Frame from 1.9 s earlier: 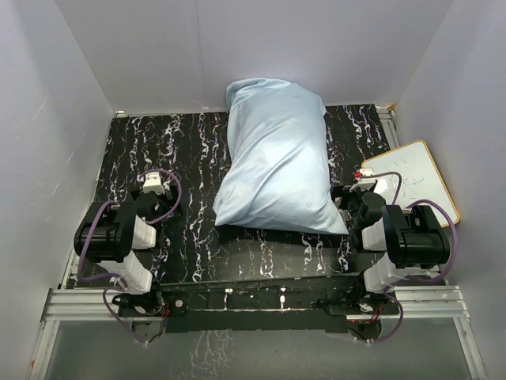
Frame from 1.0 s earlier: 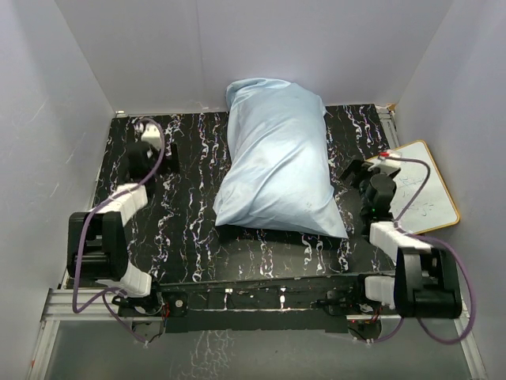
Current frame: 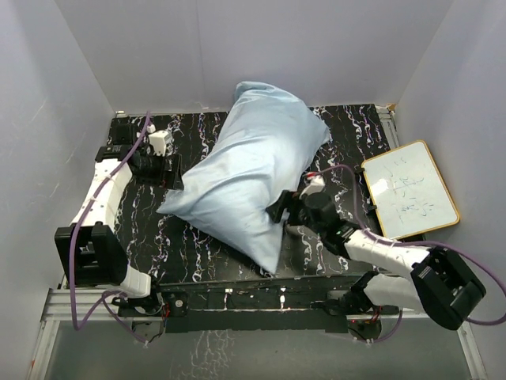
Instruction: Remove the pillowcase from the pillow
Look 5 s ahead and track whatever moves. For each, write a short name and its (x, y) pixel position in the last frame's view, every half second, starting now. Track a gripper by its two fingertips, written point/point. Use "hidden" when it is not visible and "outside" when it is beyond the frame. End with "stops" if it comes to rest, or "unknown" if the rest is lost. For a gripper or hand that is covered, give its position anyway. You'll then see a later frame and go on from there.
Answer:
light blue pillowcase: (251, 172) (230, 172) (224, 172) (222, 171) (208, 172) (199, 173) stops
robot's left gripper: (160, 185)/(183, 188) (148, 174)/(173, 181) (161, 204)/(174, 210) (140, 190)/(149, 194) (147, 157)/(171, 170) (182, 195)/(197, 213) (184, 195)/(200, 217) (183, 195)/(200, 216) (182, 198)/(199, 220) (180, 200)/(197, 223) (178, 203)/(195, 226)
robot's right gripper: (267, 209)/(287, 209) (189, 230)/(212, 221) (273, 152)/(297, 155) (278, 188)/(296, 189) (224, 215)/(233, 211) (247, 212)/(265, 209) (261, 212)/(279, 211) (258, 200)/(259, 199) (234, 173)/(245, 167) (260, 214)/(281, 212) (247, 201)/(254, 199)

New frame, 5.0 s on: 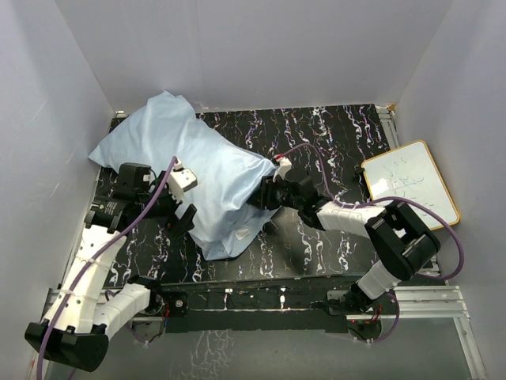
light blue pillowcase: (197, 173) (195, 172) (182, 181) (181, 180) (176, 176) (176, 173) (175, 172) (172, 169) (189, 167) (205, 148) (197, 139)
white pillow: hidden hidden (187, 184) (186, 182) (179, 179) (178, 174) (177, 173) (175, 170) (191, 162) (209, 143) (201, 135)
robot's left gripper: (177, 203)/(195, 226) (177, 200)/(194, 223) (178, 197)/(197, 220) (180, 203)/(182, 205) (170, 192)/(171, 192) (173, 181)/(174, 182) (171, 172)/(172, 173) (172, 152)/(173, 153) (173, 133)/(175, 135) (146, 92)/(179, 117) (139, 115)/(172, 148)
robot's right gripper: (247, 200)/(253, 199) (230, 191)/(231, 191) (187, 186)/(188, 186) (182, 188)/(183, 188) (218, 211)/(227, 200) (200, 231)/(212, 202) (193, 221)/(195, 192) (173, 198)/(174, 187) (204, 146)/(207, 143) (214, 119)/(216, 117) (192, 111)/(195, 110)

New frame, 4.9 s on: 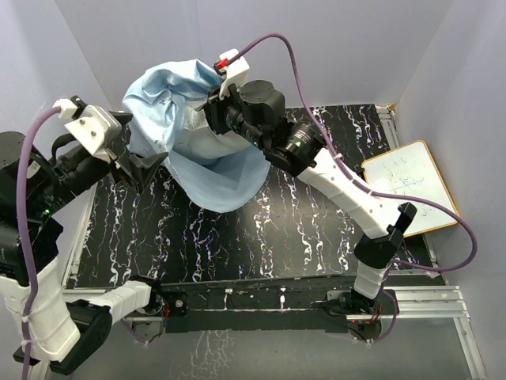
light blue pillowcase: (198, 137) (192, 146) (190, 143) (201, 152) (209, 163) (216, 155) (204, 149) (184, 157) (176, 166) (176, 169) (176, 163)
white pillow: (202, 134) (193, 140) (191, 143) (201, 155) (208, 161) (216, 151) (204, 146) (186, 155) (178, 165) (178, 169) (180, 163)
robot's left gripper: (135, 114)/(170, 148) (135, 120)/(155, 134) (100, 113)/(104, 115) (138, 92)/(139, 93) (153, 132)/(154, 132) (128, 136)/(159, 155) (112, 124)/(147, 158) (160, 125)/(175, 164) (160, 140)/(172, 178) (165, 158)/(172, 182) (162, 162)/(163, 164)
robot's right gripper: (199, 109)/(202, 107) (177, 126)/(180, 124) (206, 131)/(209, 130) (212, 164)/(214, 162) (221, 164)/(223, 162) (245, 135)/(247, 134) (225, 131)/(228, 130) (191, 154)/(193, 152) (171, 172)/(173, 170) (173, 179)/(174, 177) (234, 156)/(243, 147)

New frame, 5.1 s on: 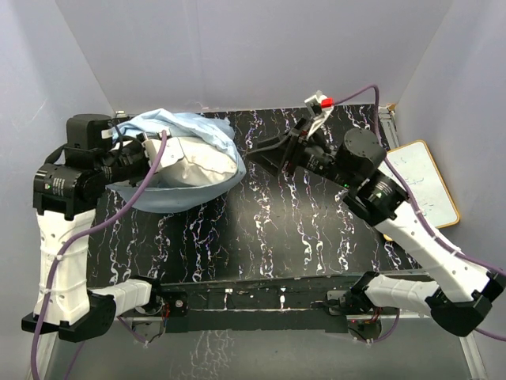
white pillow: (180, 161) (176, 163) (173, 163) (174, 162) (174, 160) (175, 154) (174, 153) (174, 155) (180, 161) (177, 163) (174, 166)
robot's left gripper: (160, 158)/(161, 160) (156, 155)/(157, 158) (150, 152)/(151, 155) (148, 153)/(149, 155) (149, 149)/(150, 151) (145, 143)/(147, 146) (141, 142)/(142, 145) (141, 144)/(143, 147) (161, 152)/(163, 155) (167, 158)/(169, 160) (167, 162)/(168, 164)
robot's right gripper: (245, 154)/(254, 145) (232, 172)/(236, 166) (246, 173)/(247, 171) (243, 180)/(248, 173) (229, 188)/(232, 176) (236, 169)/(236, 168) (249, 169)/(250, 168) (242, 194)/(250, 190) (244, 138)/(262, 99) (181, 181)/(193, 142) (181, 179)/(194, 140)

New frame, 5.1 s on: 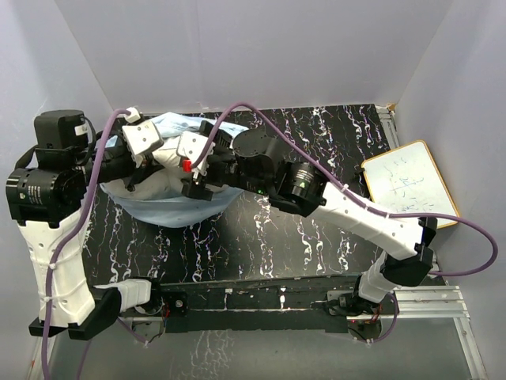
light blue pillowcase: (172, 171) (192, 173) (216, 176) (225, 177) (223, 173) (191, 188) (213, 204) (228, 199) (233, 198) (235, 195) (234, 190)
white pillow: (174, 166) (198, 171) (225, 178) (236, 180) (234, 178) (215, 185) (232, 200) (247, 196) (252, 195) (254, 193) (254, 189)
robot's left gripper: (167, 161)/(168, 163) (160, 124)/(182, 158) (163, 153)/(182, 183) (177, 156)/(185, 186) (189, 157)/(190, 158) (166, 147)/(169, 152) (162, 146)/(181, 172) (120, 198)/(143, 216) (145, 224)/(159, 243) (149, 232)/(155, 239) (145, 225)/(146, 226)
robot's right gripper: (181, 179)/(192, 141) (232, 156)/(234, 153) (283, 192)/(284, 192) (285, 200)/(287, 200) (279, 201)/(280, 202) (272, 192)/(272, 194) (288, 193)/(290, 195) (309, 182)/(312, 183) (316, 183)/(318, 185) (316, 192)/(319, 193) (317, 177)/(319, 178)

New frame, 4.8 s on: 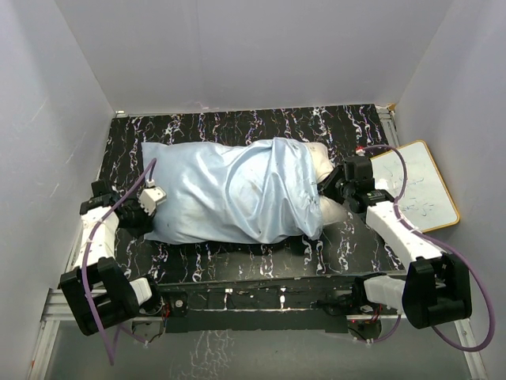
light blue pillowcase: (235, 192) (233, 187) (228, 194) (225, 200) (219, 200) (215, 199) (211, 197) (205, 197) (212, 192) (216, 189) (213, 187)
white pillow: (253, 191) (257, 185) (261, 190) (263, 194) (256, 192) (253, 190) (251, 188) (251, 183) (271, 179) (282, 178) (274, 179)
robot's left gripper: (152, 229)/(153, 230) (129, 222)/(129, 222) (98, 225)/(99, 226) (98, 207)/(113, 223) (120, 161)/(132, 182) (143, 153)/(147, 177) (148, 173)/(148, 175) (126, 175)/(126, 176) (100, 186)/(100, 187) (86, 182)/(98, 193) (158, 213)/(162, 241)
robot's right gripper: (315, 188)/(318, 189) (323, 173)/(325, 175) (328, 176)/(330, 178) (327, 183)/(329, 185) (316, 179)/(319, 179) (310, 179)/(312, 179) (303, 172)/(305, 172) (311, 162)/(313, 163) (352, 152)/(354, 154) (362, 165)/(364, 167) (345, 172)/(347, 174)

